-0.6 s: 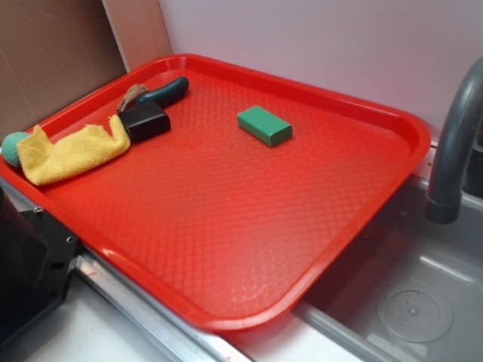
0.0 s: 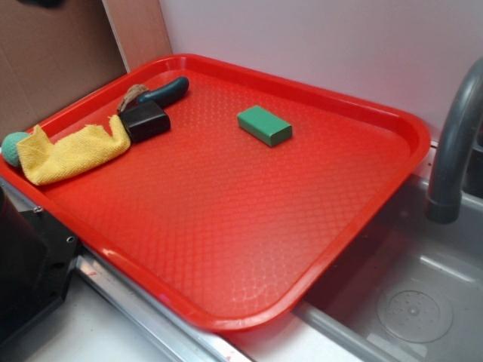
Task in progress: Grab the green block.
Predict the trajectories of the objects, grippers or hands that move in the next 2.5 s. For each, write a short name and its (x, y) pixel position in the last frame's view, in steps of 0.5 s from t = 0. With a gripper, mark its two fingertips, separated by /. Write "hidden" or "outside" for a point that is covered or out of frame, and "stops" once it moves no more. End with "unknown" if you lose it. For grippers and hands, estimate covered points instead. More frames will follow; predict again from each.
green block: (265, 125) (265, 125) (265, 125) (265, 126) (263, 129) (259, 134)
robot's right gripper: (16, 2)/(62, 14) (117, 55)/(181, 49) (203, 92)/(259, 79) (232, 136)/(283, 122) (237, 136)/(282, 124) (235, 142)/(274, 134)

